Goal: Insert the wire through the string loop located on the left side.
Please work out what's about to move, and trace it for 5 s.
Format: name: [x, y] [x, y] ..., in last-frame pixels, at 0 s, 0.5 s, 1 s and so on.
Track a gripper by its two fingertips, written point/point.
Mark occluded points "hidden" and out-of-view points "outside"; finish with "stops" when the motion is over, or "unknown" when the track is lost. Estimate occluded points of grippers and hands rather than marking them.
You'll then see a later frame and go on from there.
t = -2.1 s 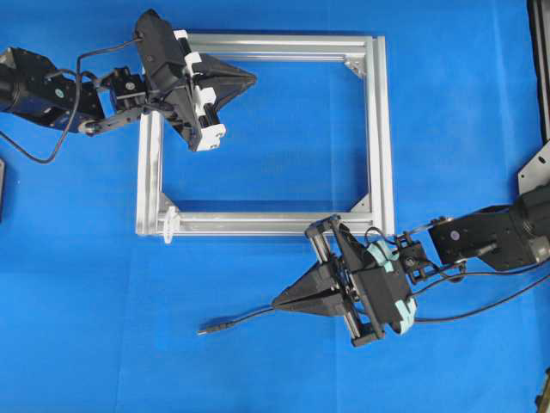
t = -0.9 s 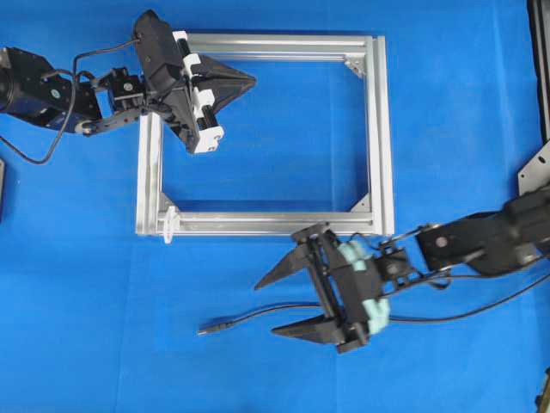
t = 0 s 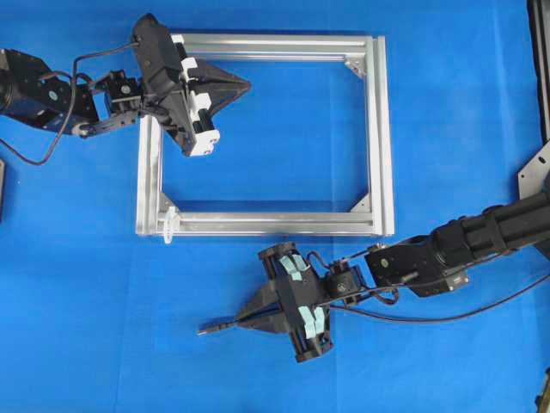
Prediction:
black wire with plug: [376, 316] [376, 315] [374, 312] [374, 311] [374, 311] [374, 311] [375, 303] [381, 266] [374, 263] [366, 262] [362, 261]
robot's right gripper: [240, 328]/[238, 320] [239, 319]/[239, 318] [240, 314]/[240, 313] [241, 315]/[240, 314] [241, 315]/[240, 314] [241, 315]/[241, 314] [244, 308]/[244, 307] [255, 235]/[255, 234] [256, 223]/[256, 222] [230, 224]/[230, 222] [217, 226]/[217, 225]

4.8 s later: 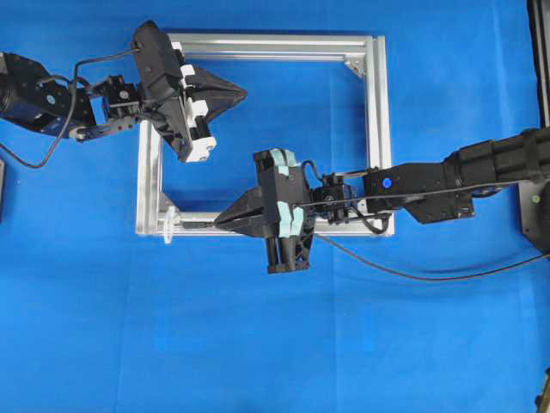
black wire with plug: [362, 261] [361, 261] [361, 262] [361, 262] [359, 262] [350, 261] [345, 262] stops
robot's left gripper: [247, 92]/[248, 95] [247, 91]/[248, 95] [247, 91]/[248, 95] [247, 92]/[248, 95] [247, 92]/[248, 95] [247, 92]/[248, 95] [246, 92]/[248, 95] [226, 98]/[227, 101] [163, 105]/[164, 108] [156, 128]/[157, 131] [149, 213]/[149, 217]
robot's right gripper: [218, 225]/[218, 224] [217, 227]/[217, 226] [218, 227]/[218, 226] [218, 227]/[218, 226] [217, 228]/[217, 226] [193, 230]/[192, 229] [180, 229]/[180, 228] stops

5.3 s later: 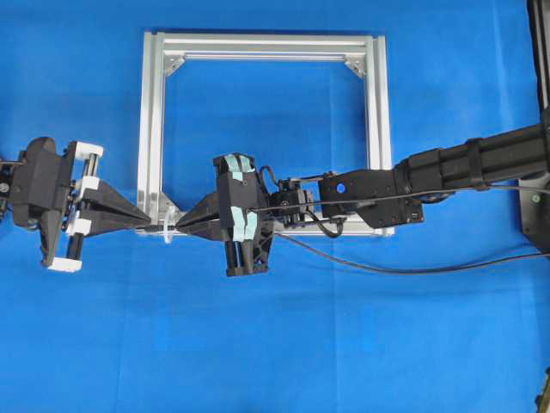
black wire with plug: [342, 262] [342, 262] [342, 262] [342, 262] [342, 262] [342, 262] [342, 264] [335, 266] [318, 265] [305, 264] [309, 262]
robot's left gripper: [148, 220]/[147, 224] [154, 194]/[144, 251] [159, 198]/[150, 252] [163, 203]/[155, 255] [164, 204]/[155, 254] [164, 225]/[163, 233] [163, 225]/[162, 234] [162, 225]/[161, 234] [127, 220]/[125, 229] [91, 215]/[89, 224] [90, 216]/[88, 224]
robot's right gripper: [180, 227]/[180, 225] [180, 227]/[180, 225] [180, 226]/[180, 225] [180, 226]/[180, 225] [180, 226]/[180, 225] [180, 226]/[180, 225] [180, 239]/[180, 212] [180, 253]/[181, 197] stops

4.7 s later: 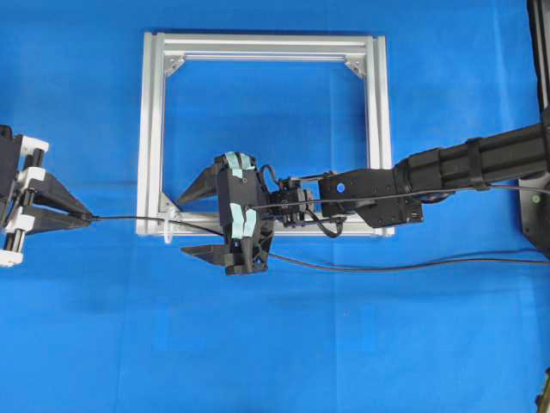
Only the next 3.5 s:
black wire with plug: [302, 263] [312, 262] [319, 261] stops
robot's left gripper: [90, 215]/[88, 224] [89, 216]/[87, 225] [93, 197]/[82, 244] [92, 182]/[78, 235] [84, 167]/[70, 222] stops
robot's right gripper: [180, 253]/[181, 197] [180, 253]/[181, 197] [180, 252]/[181, 197] [178, 243]/[180, 183] [182, 237]/[183, 172] stops

